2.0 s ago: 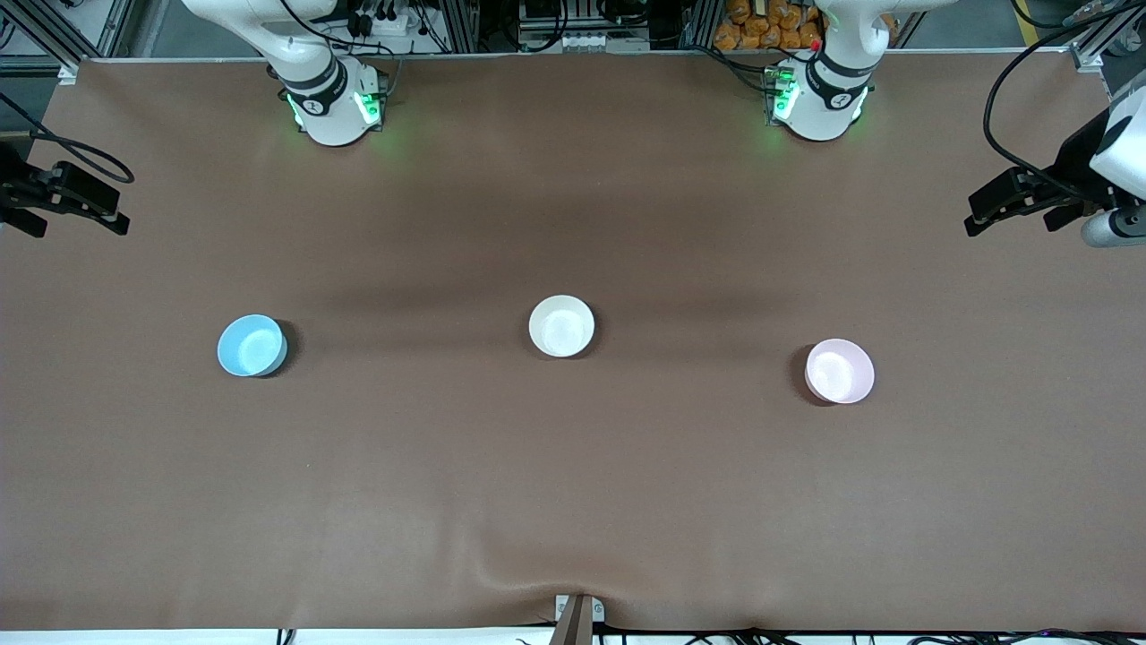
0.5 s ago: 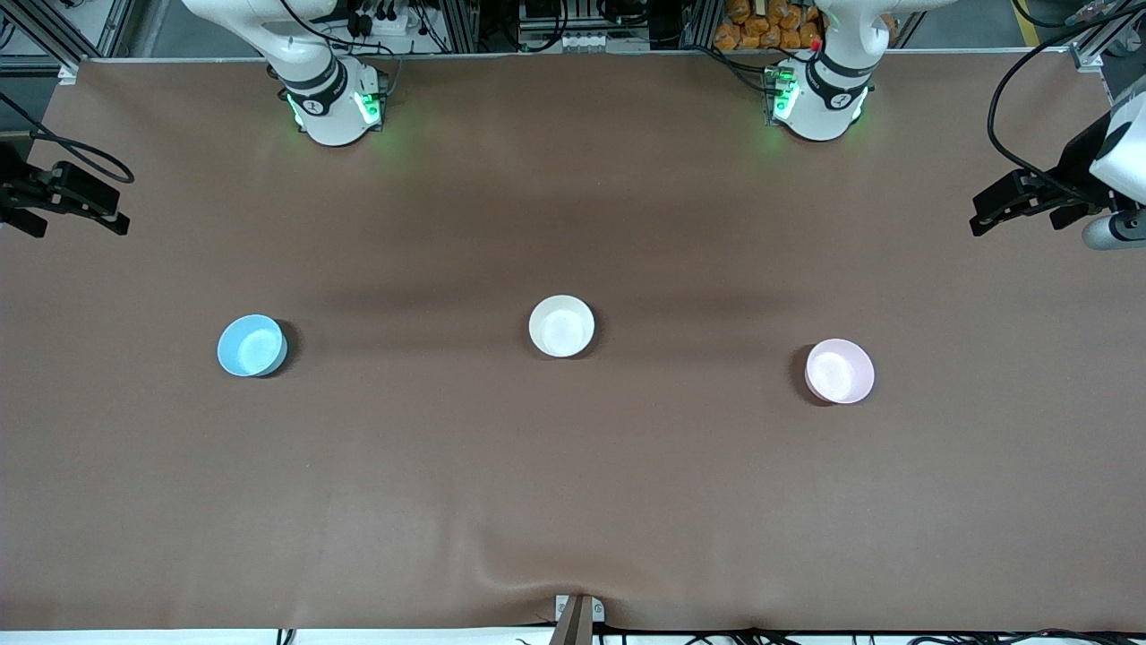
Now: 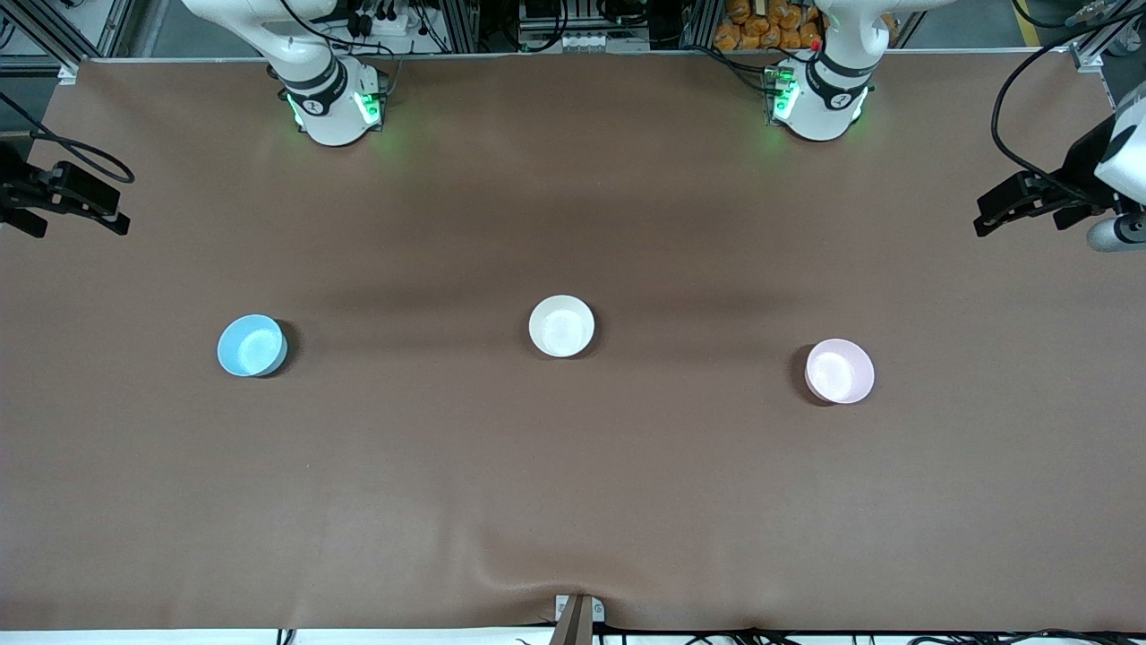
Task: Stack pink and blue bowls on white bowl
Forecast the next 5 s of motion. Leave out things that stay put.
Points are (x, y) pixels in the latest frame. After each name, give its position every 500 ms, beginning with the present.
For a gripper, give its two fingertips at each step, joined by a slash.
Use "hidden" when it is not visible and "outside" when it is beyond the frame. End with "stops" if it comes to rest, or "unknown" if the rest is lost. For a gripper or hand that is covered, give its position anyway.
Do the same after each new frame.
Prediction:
robot's left gripper: (979, 231)/(1051, 224) (984, 236)/(1057, 230) (972, 258)/(1042, 252) (921, 272)/(991, 272) (866, 278)/(934, 279) (827, 273)/(894, 272) (819, 269)/(887, 267) (834, 255)/(903, 251) (836, 255)/(905, 251) (840, 307)/(905, 302) (866, 334)/(923, 327)

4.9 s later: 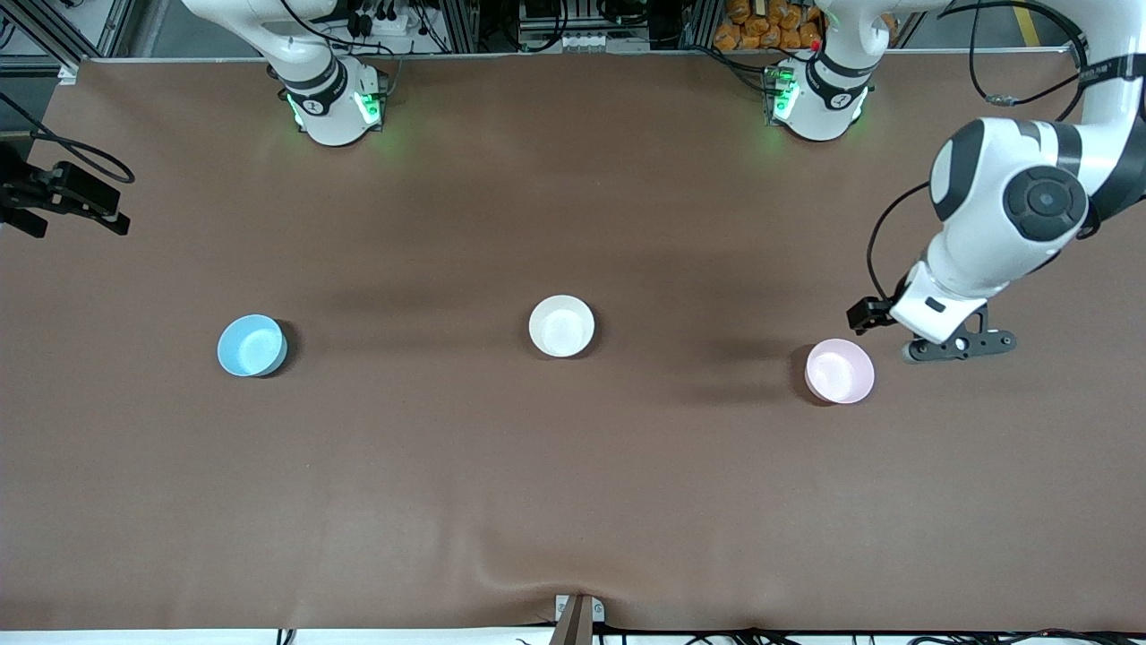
pink bowl: (840, 371) (840, 371) (840, 371) (840, 371) (840, 371) (840, 371) (840, 371) (840, 371) (840, 371) (820, 375) (733, 364)
robot's left gripper: (859, 330)/(917, 323) (878, 343)/(934, 338) (883, 344)/(939, 339) (883, 345)/(938, 339) (878, 350)/(931, 344) (874, 355)/(926, 349) (869, 362)/(920, 356) (861, 378)/(908, 372) (856, 379)/(896, 373) (855, 377)/(863, 376) (762, 364)/(764, 364)

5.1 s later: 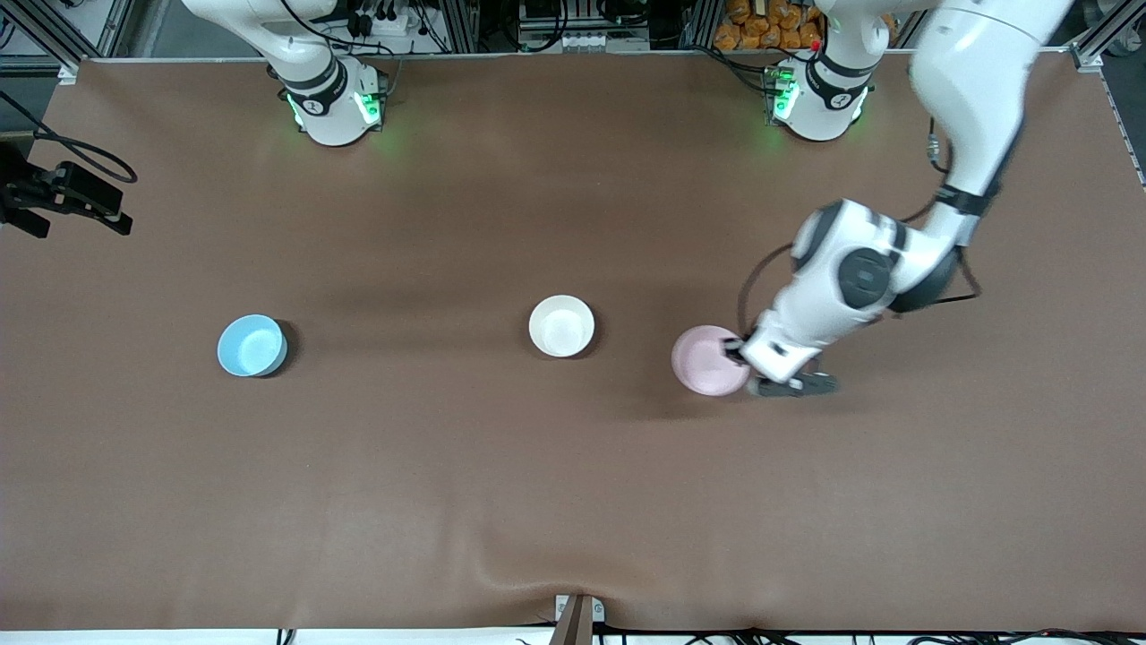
pink bowl: (709, 360) (580, 330) (564, 328) stops
robot's left gripper: (737, 360)/(738, 360) (608, 327)/(609, 327) (596, 325)/(598, 324) (587, 315)/(589, 314) (594, 320)/(630, 313) (736, 301)/(796, 280) (868, 263)/(932, 239) (980, 253)/(1044, 226) (1028, 251)/(1096, 228) (1015, 251)/(1085, 234) (998, 249)/(1069, 235)
robot's right gripper: (50, 230)/(126, 227) (50, 230)/(127, 227) (51, 230)/(127, 227) (51, 230)/(127, 227) (52, 230)/(128, 227) (55, 235)/(131, 233) (72, 297)/(143, 297) (138, 336)/(196, 338) (180, 343)/(228, 341) (185, 345)/(224, 341) (201, 343)/(222, 341)

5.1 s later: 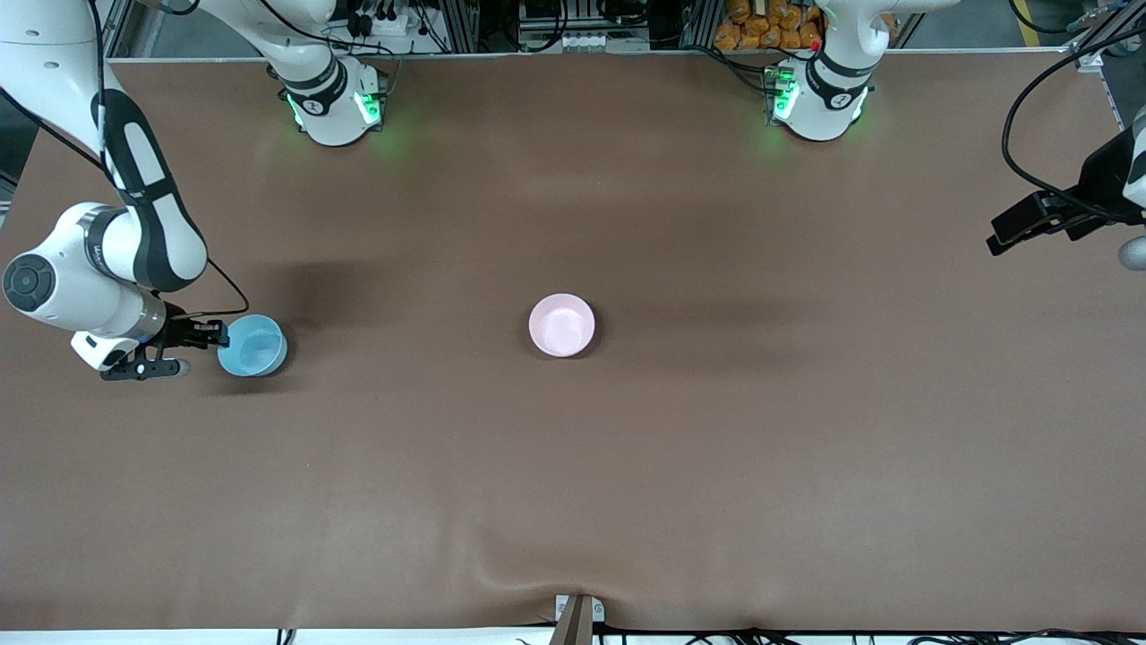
blue bowl: (252, 346) (253, 345) (257, 343) (292, 339) (373, 341) (454, 342) (528, 333) (553, 326) (560, 322) stops
robot's left gripper: (993, 249)/(1064, 235) (976, 248)/(1047, 235) (971, 249)/(1040, 236) (967, 251)/(1034, 237) (968, 253)/(1035, 239) (966, 253)/(1033, 240) (965, 254)/(1032, 240) (967, 257)/(1034, 244) (967, 259)/(1034, 245) (953, 261)/(1019, 248) (935, 265)/(1000, 254)
robot's right gripper: (203, 343)/(224, 342) (212, 345)/(228, 344) (220, 344)/(221, 344) (238, 337)/(239, 337) (310, 336)/(310, 336) (420, 327)/(421, 327) (504, 313)/(505, 314) (525, 310)/(526, 310) (533, 307)/(534, 307) (534, 309)/(535, 309) (516, 303)/(543, 318)

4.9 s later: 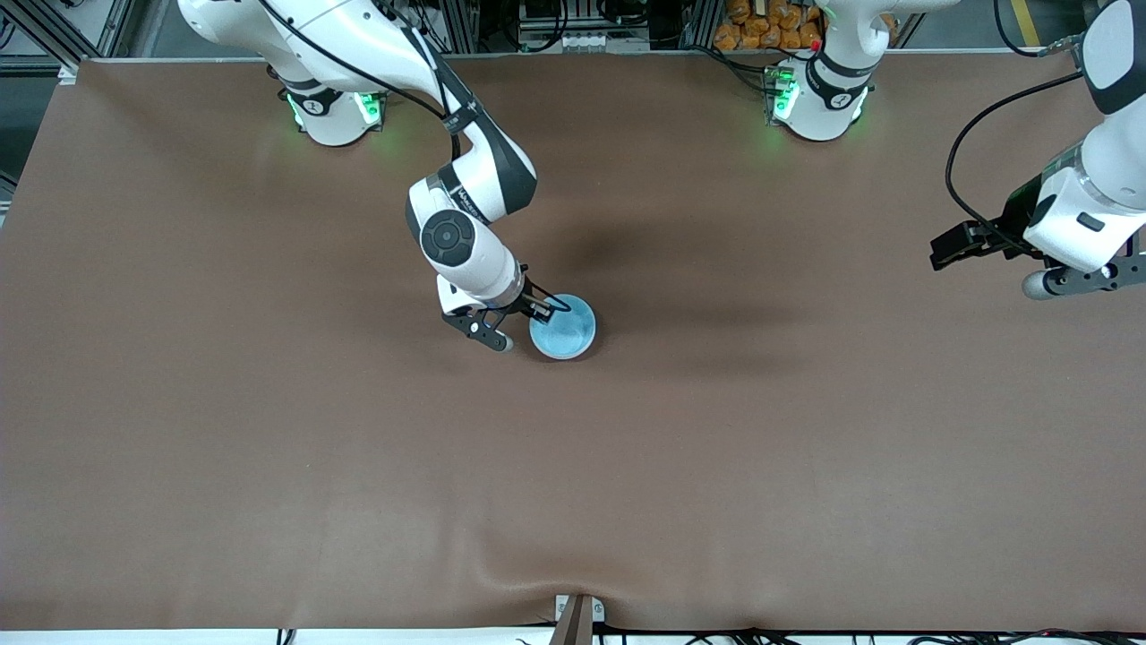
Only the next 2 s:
robot's left gripper: (937, 264)/(1002, 253) (935, 266)/(1001, 255) (939, 254)/(1008, 244) (943, 241)/(1014, 232) (947, 239)/(1019, 231)
robot's right gripper: (523, 308)/(542, 318) (460, 306)/(507, 331) (333, 322)/(389, 339) (197, 316)/(261, 329) (103, 260)/(172, 271)

